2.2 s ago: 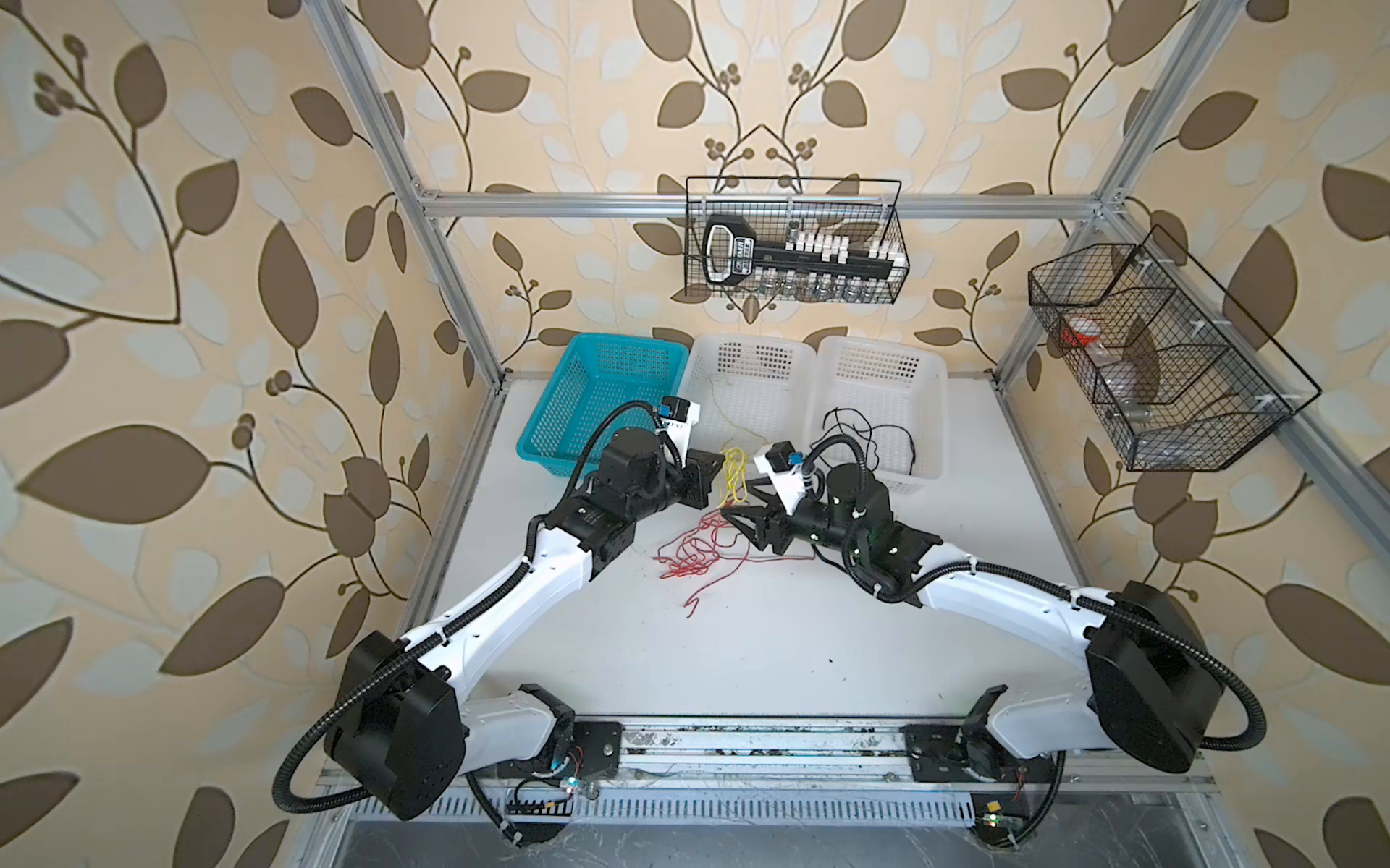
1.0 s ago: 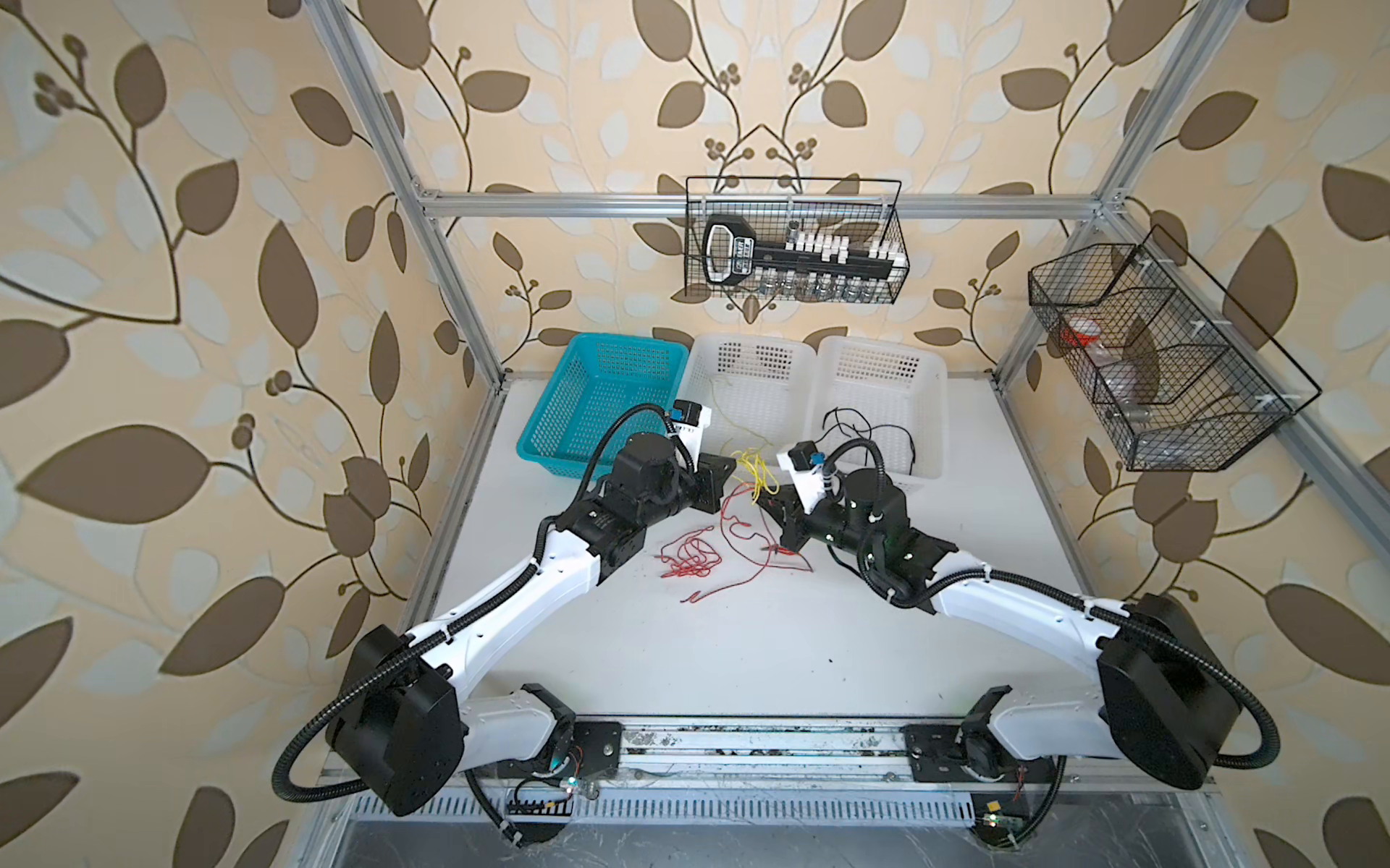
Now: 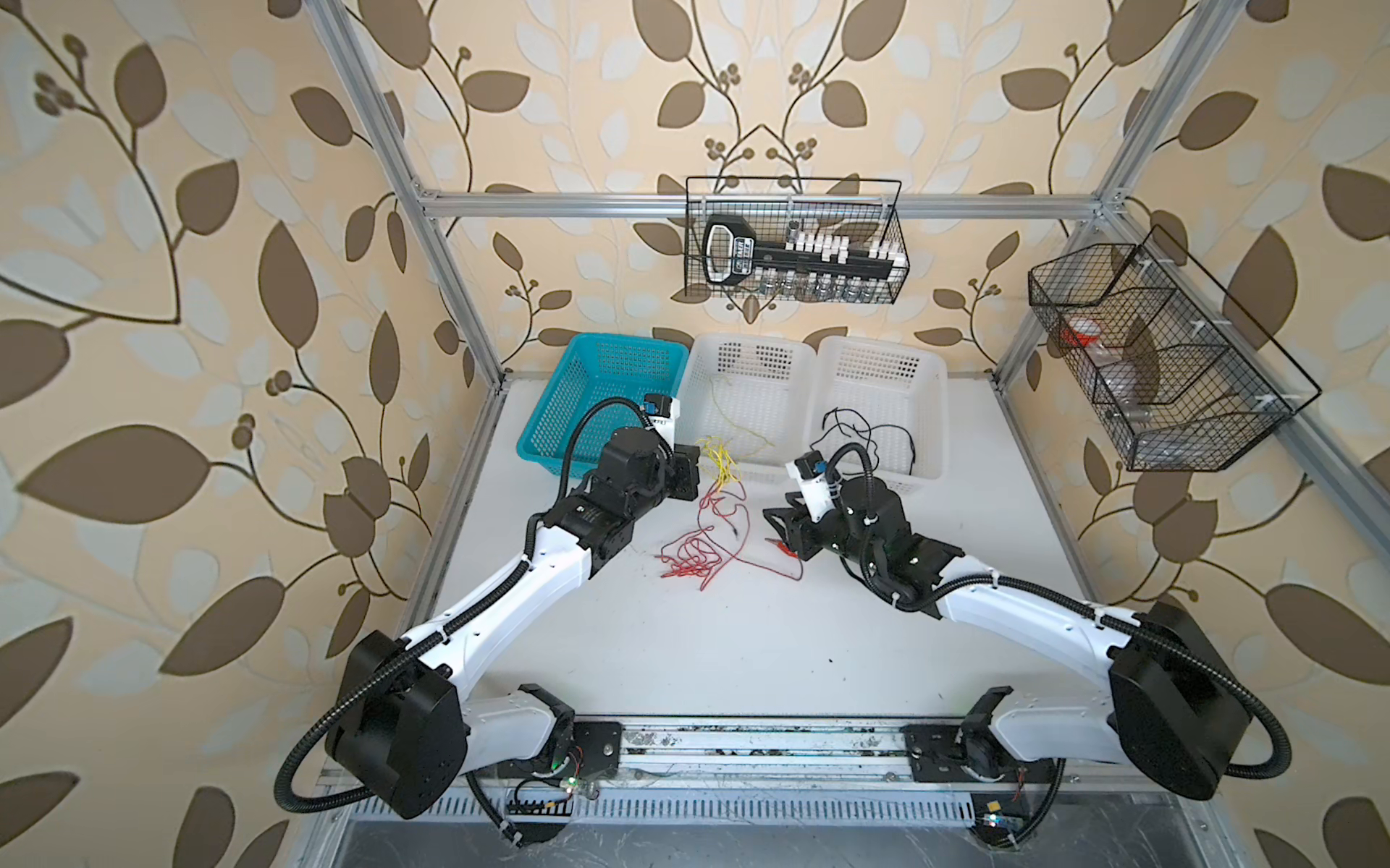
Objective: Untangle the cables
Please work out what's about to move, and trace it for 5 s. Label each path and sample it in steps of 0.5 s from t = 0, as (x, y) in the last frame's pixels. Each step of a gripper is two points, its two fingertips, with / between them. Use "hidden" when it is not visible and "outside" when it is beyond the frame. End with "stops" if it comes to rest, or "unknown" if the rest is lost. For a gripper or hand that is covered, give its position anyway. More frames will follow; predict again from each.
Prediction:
red cable with alligator clip: (738, 525) (741, 533) (743, 537) (743, 531) (746, 526) (737, 527) (734, 524) (735, 528) (748, 527) (793, 514) (832, 503)
thin red cable: (723, 529) (719, 538) (717, 542) (718, 536) (727, 529) (718, 528) (716, 526) (718, 528) (730, 523) (782, 515) (833, 519)
right gripper: (762, 512)/(780, 499) (732, 485)/(753, 468) (721, 469)/(736, 454) (760, 473)/(766, 467) (806, 490)/(814, 484) (801, 502)/(818, 492) (742, 512)/(765, 494) (705, 498)/(724, 486) (709, 483)/(720, 478) (773, 481)/(777, 477) (816, 488)/(820, 484)

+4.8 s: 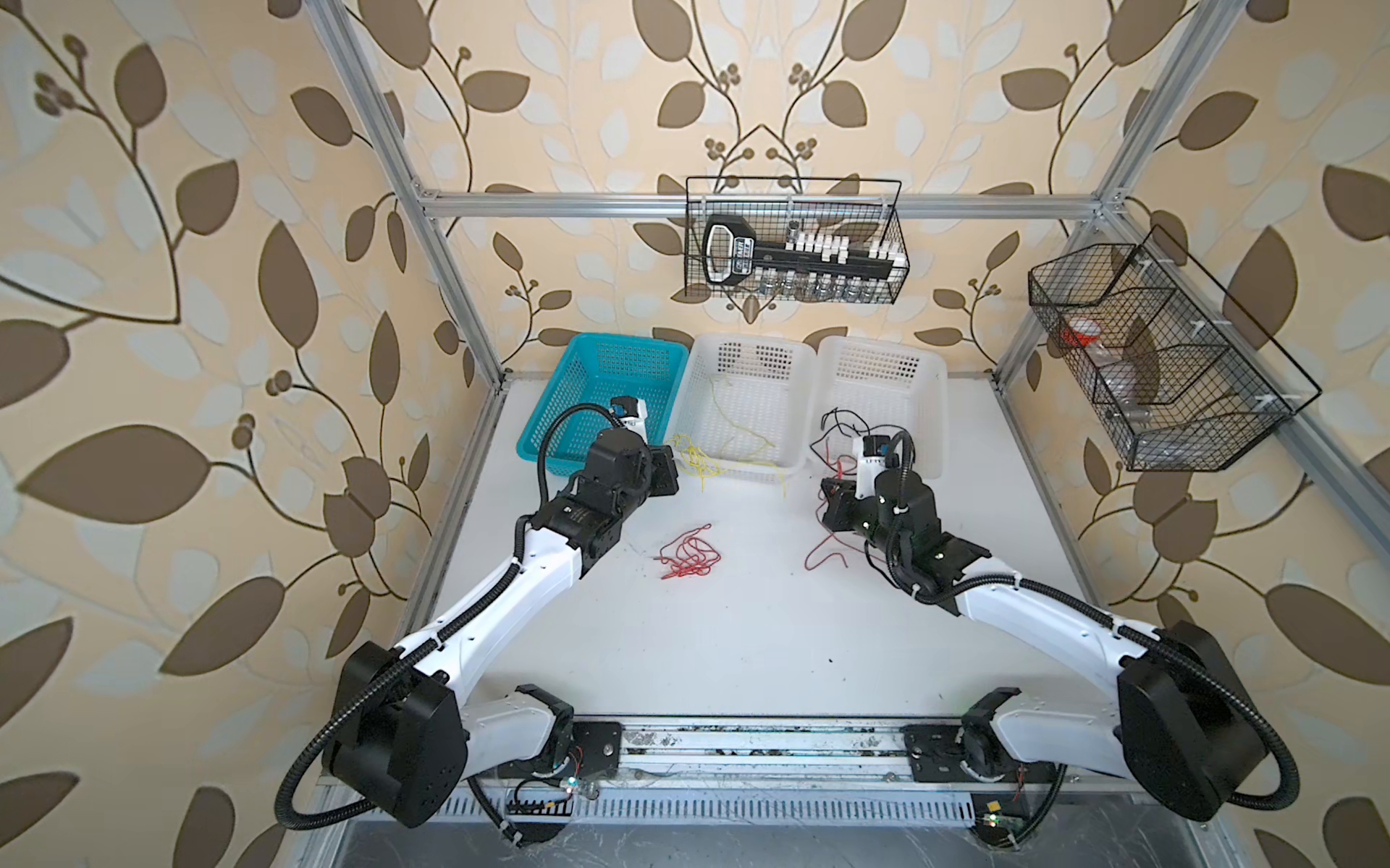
yellow cable: (704, 458) (725, 432) (747, 432) stops
coiled red cable: (688, 556) (688, 556) (688, 556) (688, 556) (688, 556) (688, 556) (688, 556) (688, 533) (687, 506) (675, 474) (625, 441)
red cable with alligator clip: (836, 503) (825, 501) (814, 510) (817, 519) (819, 527) (804, 528) (789, 529) stops
thin red cable: (834, 516) (832, 523) (821, 536) (824, 544) (827, 551) (820, 557) (812, 563) stops
left gripper: (671, 449)/(673, 456) (695, 414)/(697, 421) (728, 410)/(730, 417) (730, 410)/(735, 426) (732, 410)/(741, 436) (712, 462)/(717, 485) (692, 515)/(693, 535) (682, 510)/(683, 526) (675, 492)/(676, 503) (660, 465)/(662, 472) (624, 424)/(627, 430)
right gripper: (821, 484)/(825, 480) (808, 495)/(812, 490) (797, 510)/(801, 506) (800, 516)/(805, 512) stops

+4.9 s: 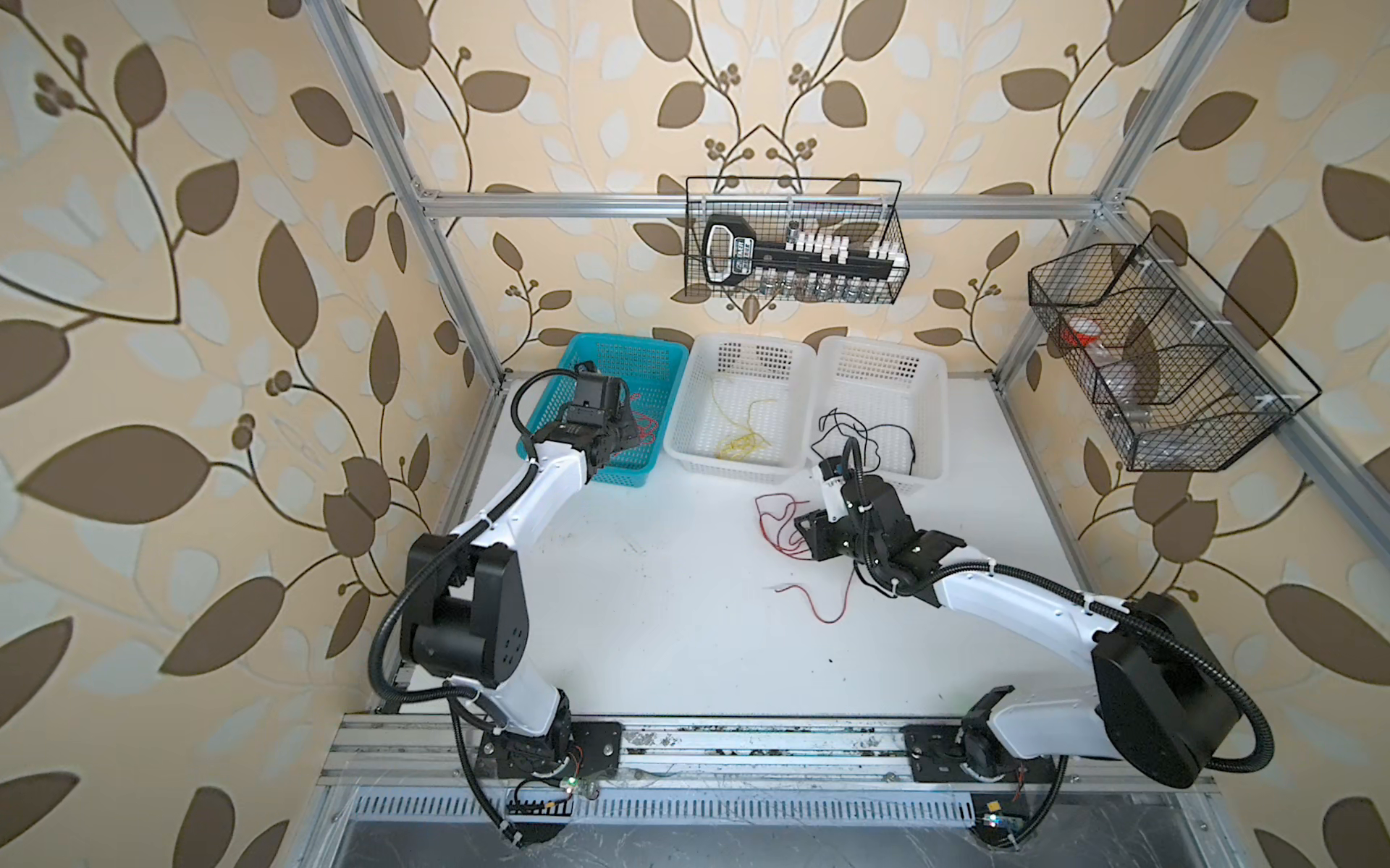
red cable with alligator clip: (786, 529) (786, 529) (786, 529) (785, 528) (783, 526) (779, 525) (777, 516) (783, 497) (791, 487) (798, 477) (803, 471)
thin red cable: (810, 564) (810, 564) (810, 564) (807, 561) (804, 558) (794, 546) (773, 516) (764, 487) (772, 474) (781, 461) (791, 455)
left gripper: (625, 417)/(628, 423) (627, 428)/(634, 438) (641, 401)/(654, 427) (655, 415)/(668, 440) (668, 432)/(681, 455) (679, 444)/(692, 467) (686, 447)/(699, 471) (704, 455)/(718, 476) (743, 474)/(758, 489) (782, 494)/(798, 503) (798, 492)/(811, 499)
right gripper: (795, 523)/(799, 519) (797, 525)/(803, 519) (801, 532)/(812, 521) (790, 530)/(802, 519) (781, 528)/(791, 517) (776, 526)/(783, 516) (778, 507)/(782, 502) (781, 478)/(785, 474) (790, 464)/(794, 460) (798, 450)/(802, 446) (806, 445)/(811, 441)

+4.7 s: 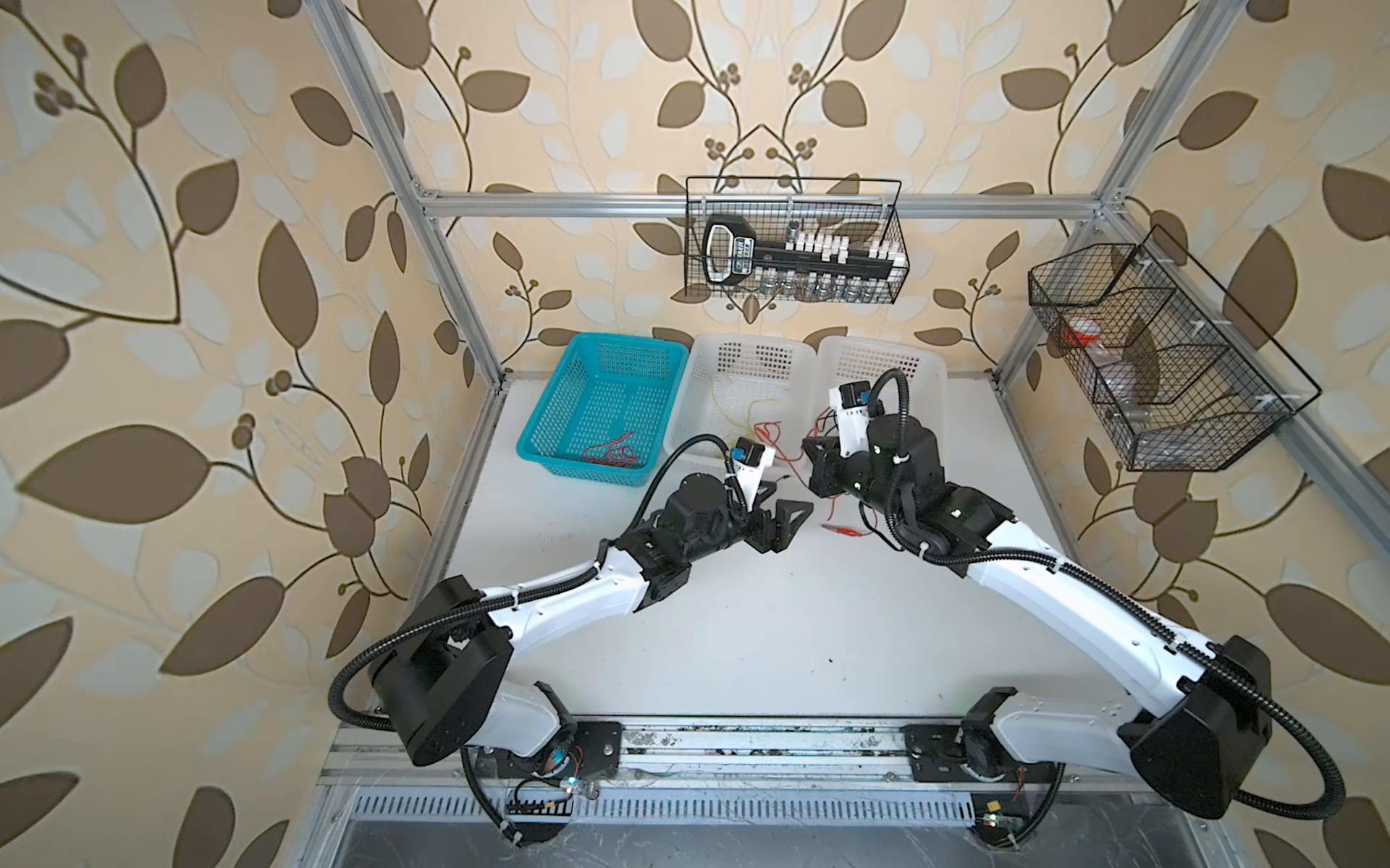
red cable with alligator clip: (801, 473) (804, 470) (807, 467) (801, 472) (766, 480) (739, 477) (719, 471) (714, 465) (722, 473) (738, 449) (751, 458)
thin red cable: (784, 456) (795, 454) (806, 452) (820, 458) (811, 479) (813, 480) (836, 484) (805, 488) (769, 460) (784, 417) (817, 429)
left gripper: (797, 501)/(814, 508) (799, 486)/(809, 493) (801, 472)/(805, 478) (768, 469)/(769, 475) (710, 477)/(711, 484) (669, 471)/(672, 477) (642, 460)/(646, 466) (651, 449)/(654, 456) (687, 453)/(688, 460) (710, 460)/(710, 467) (676, 455)/(676, 461)
right gripper: (801, 445)/(806, 441) (809, 445)/(814, 441) (817, 445)/(822, 441) (855, 462)/(860, 458) (866, 493)/(871, 488) (882, 494)/(887, 490) (898, 488)/(903, 484) (858, 471)/(863, 467) (818, 439)/(822, 435) (836, 401)/(841, 397) (892, 429)/(897, 424)

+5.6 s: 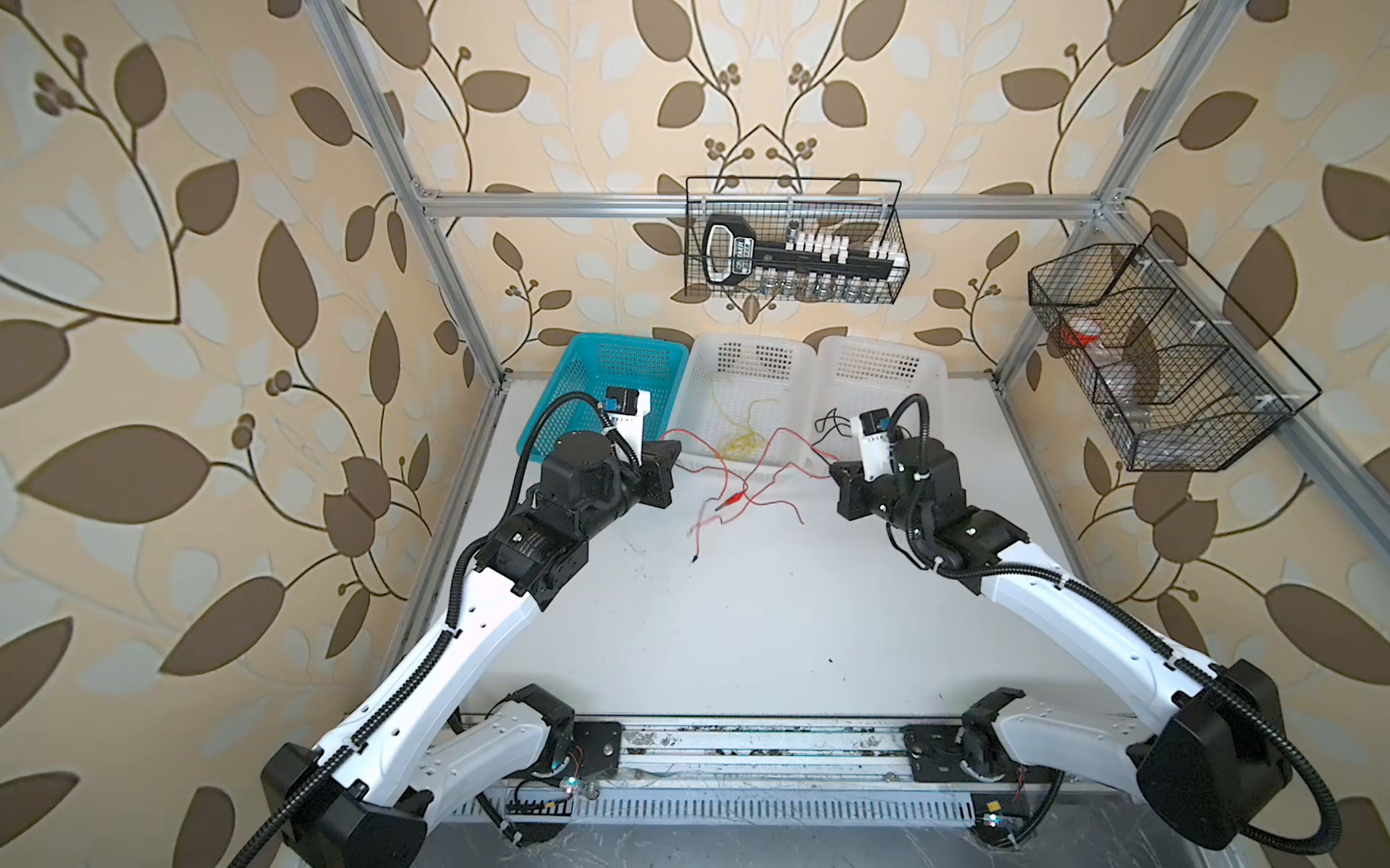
red cable with alligator clip: (715, 482) (704, 456) (722, 452) (730, 452) (691, 445) (630, 434) (606, 428) (605, 426) (600, 420) stops
thin red cable: (773, 475) (747, 506) (724, 502) (732, 502) (755, 527) (774, 515) (779, 513) (776, 516) (771, 515) (759, 505) (744, 511)
left gripper: (680, 443)/(680, 449) (688, 419)/(688, 425) (712, 417)/(712, 424) (715, 414)/(715, 421) (678, 391)/(679, 397) (628, 372)/(631, 377) (611, 383)/(615, 388) (620, 394)/(630, 414) (632, 404)/(646, 434) (684, 432)/(705, 449) (725, 474)/(745, 485)
right gripper: (830, 469)/(834, 464) (797, 484)/(801, 480) (770, 477)/(774, 472) (781, 483)/(786, 478) (800, 511)/(804, 507) (815, 506)/(819, 501) (818, 509)/(823, 504) (814, 513)/(818, 509) (808, 510)/(813, 506) (799, 498)/(804, 494) (787, 497)/(791, 492)

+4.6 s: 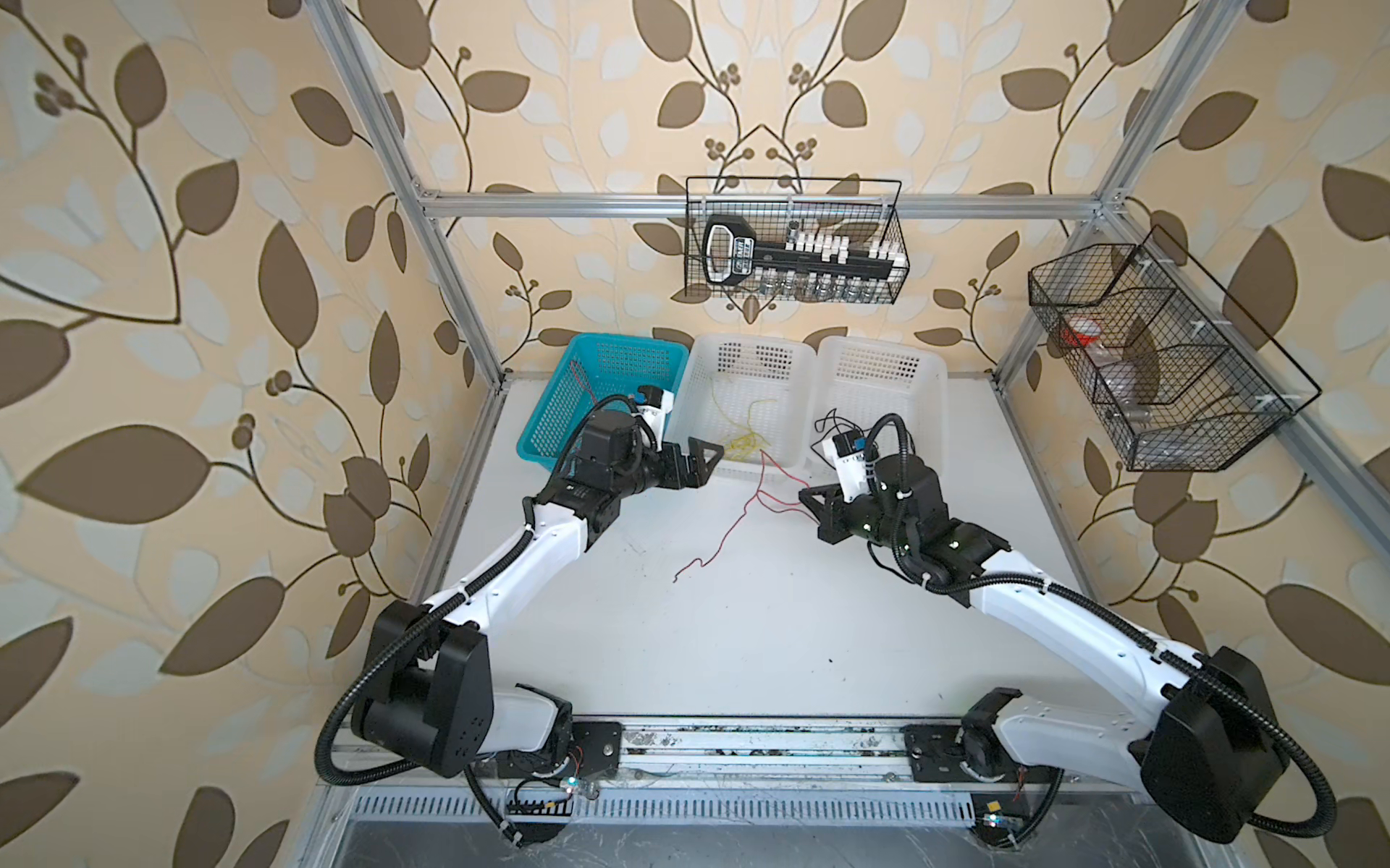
thin red cable: (756, 501) (742, 513) (733, 516) (729, 511) (712, 485) (672, 444) (615, 421) stops
left gripper: (699, 438)/(723, 451) (731, 482)/(749, 492) (753, 509)/(761, 516) (750, 503)/(752, 508) (730, 473)/(732, 480) (683, 432)/(684, 438) (621, 399)/(623, 406) (630, 419)/(632, 425) (634, 397)/(643, 427) (603, 433)/(618, 455) (578, 484)/(600, 490)
right gripper: (797, 495)/(801, 490) (786, 497)/(790, 493) (782, 499)/(786, 495) (779, 499)/(785, 493) (794, 490)/(810, 479) (824, 481)/(843, 470) (825, 486)/(845, 473) (823, 486)/(843, 475) (832, 488)/(854, 480) (871, 490)/(894, 486) (893, 503)/(919, 503)

